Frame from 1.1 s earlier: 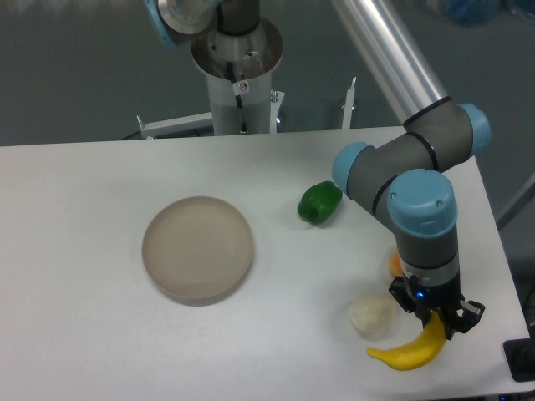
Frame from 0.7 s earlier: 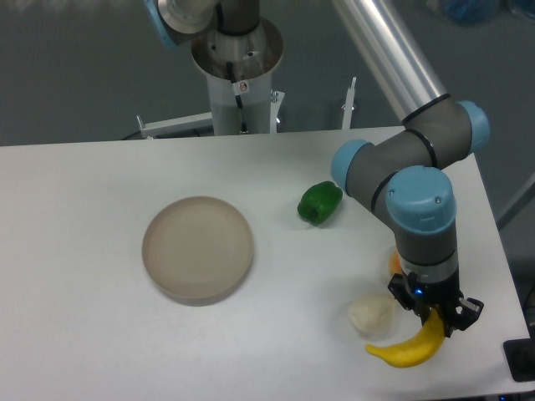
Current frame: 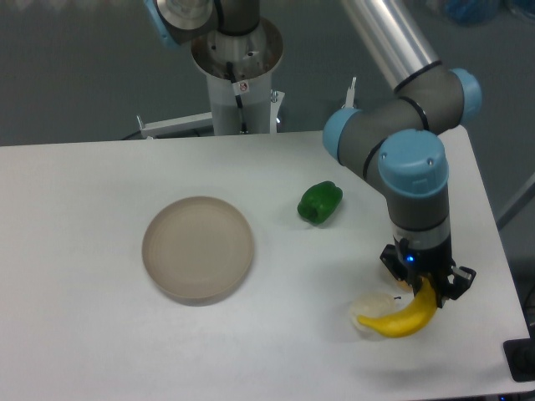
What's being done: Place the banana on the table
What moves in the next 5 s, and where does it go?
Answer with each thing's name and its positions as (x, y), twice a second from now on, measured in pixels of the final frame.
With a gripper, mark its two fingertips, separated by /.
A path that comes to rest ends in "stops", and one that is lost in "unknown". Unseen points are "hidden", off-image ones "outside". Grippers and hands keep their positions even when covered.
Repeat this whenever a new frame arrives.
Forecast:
yellow banana: (414, 295) (381, 265) (343, 279) (309, 306) (293, 315) stops
gripper: (439, 301)/(419, 293) (411, 264)/(393, 257) (358, 283)/(340, 278) (325, 308)/(306, 304) (311, 312)/(294, 308) (310, 313)/(292, 309) (309, 313)/(291, 308) (310, 313)/(291, 308) (324, 316)/(284, 305) (366, 319)/(317, 311) (462, 301)/(410, 284)

